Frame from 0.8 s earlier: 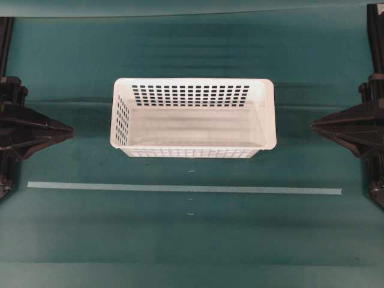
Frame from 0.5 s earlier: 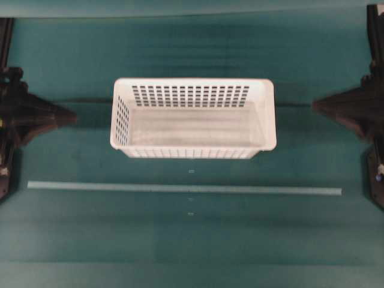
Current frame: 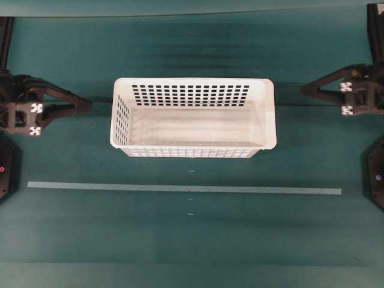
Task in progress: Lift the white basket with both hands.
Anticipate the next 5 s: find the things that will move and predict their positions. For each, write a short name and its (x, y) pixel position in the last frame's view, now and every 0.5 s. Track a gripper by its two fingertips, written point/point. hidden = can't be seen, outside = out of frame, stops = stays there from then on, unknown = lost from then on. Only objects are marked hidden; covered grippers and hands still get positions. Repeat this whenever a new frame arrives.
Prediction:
white plastic basket: (193, 117) (193, 117) (193, 117) (193, 117) (193, 117) (193, 117) (193, 117) (193, 117) (194, 117) (194, 119) (193, 133)
robot's left gripper: (99, 107)/(99, 107) (103, 92)/(103, 92) (108, 98)/(108, 98) (96, 101)/(124, 99) (101, 107)/(133, 106) (113, 113)/(145, 112) (120, 119)/(151, 119) (132, 118)/(147, 118) (138, 118)/(141, 118) (135, 118)/(139, 119) (133, 133)/(137, 133)
robot's right gripper: (300, 89)/(300, 89) (290, 105)/(290, 105) (285, 109)/(286, 109) (266, 105)/(287, 103) (247, 106)/(282, 106) (239, 115)/(274, 117) (233, 123)/(268, 124) (242, 123)/(261, 124) (247, 123)/(253, 123) (249, 122)/(255, 123) (249, 137)/(255, 137)

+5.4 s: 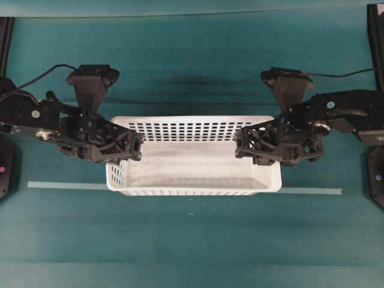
white plastic basket: (194, 156) (194, 174) (194, 175) stops
robot's left gripper: (134, 157)/(137, 157) (134, 174)/(137, 175) (134, 176)/(138, 176) (131, 177)/(134, 177) (132, 177)/(135, 178) (120, 173)/(148, 183) (122, 172)/(149, 182) (113, 167)/(140, 177) (92, 150)/(113, 157) (65, 126)/(67, 145) (49, 113)/(42, 144)
robot's right gripper: (249, 160)/(256, 160) (250, 181)/(257, 181) (249, 182)/(255, 182) (248, 183)/(254, 183) (247, 184)/(254, 184) (239, 187)/(263, 186) (235, 185)/(270, 183) (245, 169)/(280, 170) (271, 141)/(296, 137) (316, 129)/(318, 106) (337, 132)/(332, 87)

